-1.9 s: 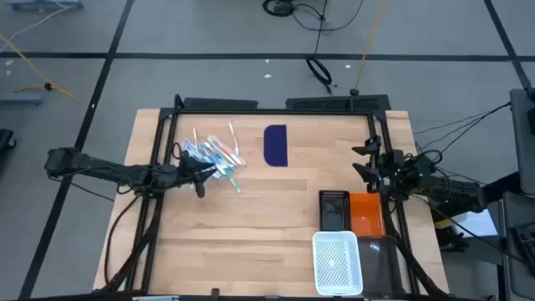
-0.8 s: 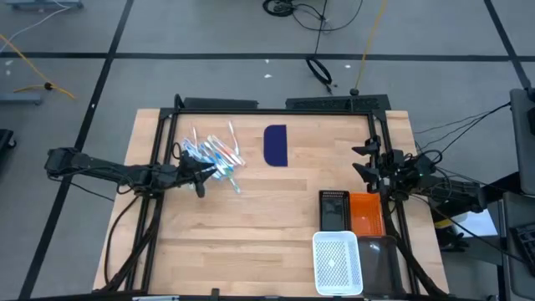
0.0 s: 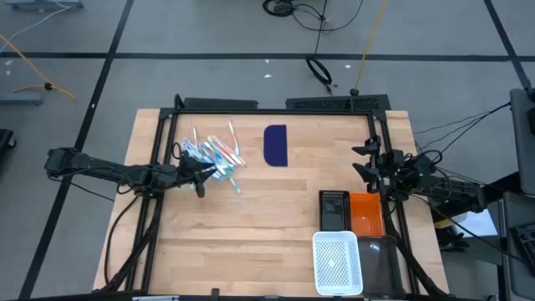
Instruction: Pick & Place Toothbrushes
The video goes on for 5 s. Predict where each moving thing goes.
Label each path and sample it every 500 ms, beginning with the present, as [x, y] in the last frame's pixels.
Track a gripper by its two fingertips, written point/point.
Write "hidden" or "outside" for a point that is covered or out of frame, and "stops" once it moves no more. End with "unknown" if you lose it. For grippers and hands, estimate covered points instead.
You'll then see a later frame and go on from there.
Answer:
wrapped orange toothbrush: [227, 150] [227, 150] [227, 150] [227, 150] [227, 150] [227, 150] [227, 150] [227, 150] [227, 150] [227, 150] [229, 138]
robot's left gripper: [215, 165]/[218, 170] [215, 161]/[217, 167] [213, 152]/[216, 156] [211, 136]/[215, 139] [222, 128]/[227, 129] [226, 132]/[231, 133] [226, 142]/[234, 143] [229, 139]/[239, 140] [231, 142]/[240, 142] [231, 142]/[238, 142] [235, 140]/[235, 140]
robot's right gripper: [348, 166]/[348, 152] [349, 166]/[349, 152] [351, 163]/[351, 149] [335, 161]/[336, 149] [330, 177]/[328, 163] [330, 184]/[327, 170] stops

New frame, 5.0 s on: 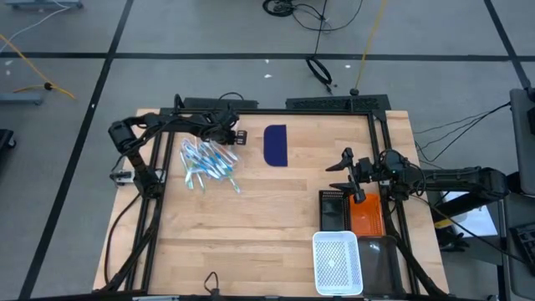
wrapped orange toothbrush: [229, 138] [249, 131] [270, 129] [289, 145] [307, 155] [315, 161] [318, 164] [318, 165] [318, 165] [323, 168] [332, 191]
robot's left gripper: [235, 140]/[235, 140] [248, 126]/[248, 126] [269, 139]/[270, 140] [288, 156]/[288, 156] [305, 165]/[305, 166] [314, 171]/[315, 171] [315, 171]/[315, 171] [315, 172]/[315, 173] [314, 172]/[314, 173] [309, 171]/[312, 179] [301, 168]/[305, 176]
robot's right gripper: [330, 184]/[327, 170] [330, 183]/[326, 170] [328, 175]/[327, 162] [328, 169]/[327, 157] [321, 164]/[321, 153] [320, 164]/[319, 153] [321, 160]/[320, 152] [319, 156]/[319, 153] [316, 160]/[316, 159] [320, 165]/[320, 164] [332, 188]/[332, 187]

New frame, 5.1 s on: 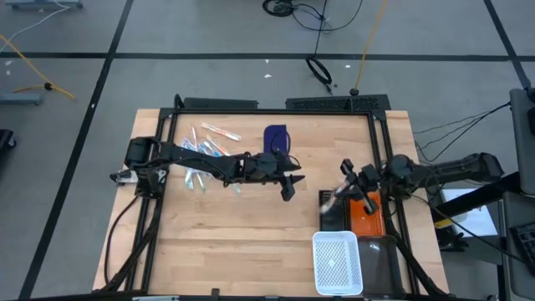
wrapped orange toothbrush: [334, 196] [344, 219] [341, 245] [334, 258] [333, 257] [329, 262] stops
robot's left gripper: [301, 167]/[305, 176] [301, 164]/[305, 172] [301, 164]/[305, 172] [301, 164]/[305, 172] [301, 164]/[305, 172] [301, 163]/[304, 171] [295, 165]/[299, 173] [247, 140]/[253, 147] [229, 125]/[234, 132] [225, 129]/[228, 137] [223, 130]/[225, 137]
robot's right gripper: [335, 195]/[334, 194] [343, 221]/[342, 220] [345, 252]/[345, 251] [342, 258]/[342, 256] [342, 254]/[341, 252] [345, 259]/[340, 249] [341, 248]/[338, 238] [332, 226]/[331, 216] [325, 216]/[324, 206] [318, 203]/[318, 193] [316, 199]/[316, 190]

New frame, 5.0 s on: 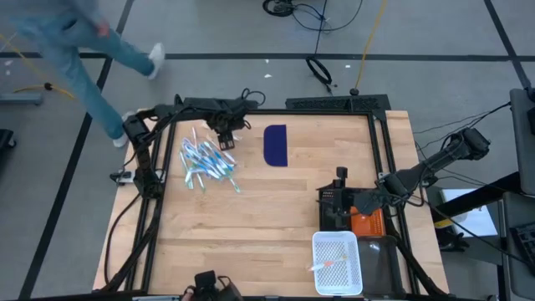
wrapped pale pink toothbrush: [222, 131] [222, 132] [222, 135] [225, 132] [235, 129] [261, 144] [269, 166] [282, 173] [295, 181] stops
robot's left gripper: [223, 130]/[225, 137] [223, 133]/[225, 140] [224, 138]/[224, 139] [225, 133]/[225, 133] [244, 130]/[244, 130] [266, 146]/[266, 146] [279, 165]/[279, 165] [297, 180]/[297, 181] [306, 184]/[306, 184] stops
robot's right gripper: [316, 199]/[316, 190] [315, 199]/[316, 190] [314, 196]/[315, 187] [314, 195]/[315, 186] [314, 195]/[315, 186] [311, 195]/[312, 185] [306, 183]/[308, 173] [304, 183]/[306, 173] [305, 183]/[306, 173] [305, 182]/[307, 172] [305, 178]/[306, 176]

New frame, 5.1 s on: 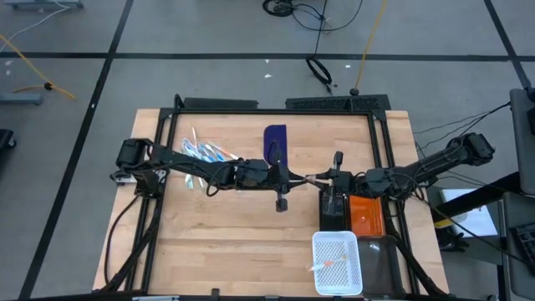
wrapped pale pink toothbrush: [297, 180] [305, 185] [333, 210] [341, 241] [338, 249] [336, 251] [326, 251] stops
robot's left gripper: [306, 181]/[307, 183] [304, 177]/[305, 186] [295, 170]/[297, 180] [295, 170]/[297, 179] [295, 170]/[297, 179] [295, 170]/[297, 179] [295, 168]/[297, 177] [283, 159]/[286, 168] [254, 157]/[258, 164] [230, 152]/[235, 158] [219, 151]/[223, 158]
robot's right gripper: [305, 177]/[306, 176] [312, 179]/[313, 177] [329, 214]/[329, 213] [346, 241]/[345, 240] [344, 245]/[343, 244] [345, 250]/[343, 245] [343, 252]/[338, 241] [336, 242]/[332, 231] [319, 209]/[318, 198] [312, 191]/[313, 181] [312, 187]/[312, 177]

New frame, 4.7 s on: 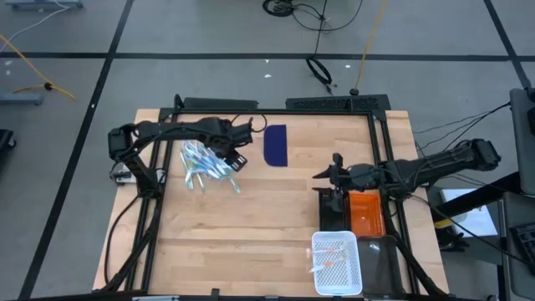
wrapped blue toothbrush: [217, 156] [217, 156] [218, 157] [218, 158] [219, 157] [220, 155] [228, 154] [242, 153] [259, 158] [279, 170] [295, 177]
robot's left gripper: [223, 154]/[228, 160] [217, 152]/[219, 160] [215, 154]/[216, 161] [222, 159]/[222, 165] [221, 162]/[221, 163] [222, 158]/[222, 158] [227, 146]/[227, 146] [246, 147]/[246, 147] [261, 159]/[261, 159] [283, 172]/[283, 173] [297, 178]/[297, 178]
robot's right gripper: [312, 187]/[313, 177] [312, 187]/[312, 177] [311, 186]/[312, 177] [311, 186]/[312, 177] [311, 186]/[312, 176] [311, 186]/[312, 176] [311, 186]/[312, 176] [310, 185]/[311, 175] [307, 182]/[308, 172] [306, 178]/[307, 168] [303, 177]/[304, 167]

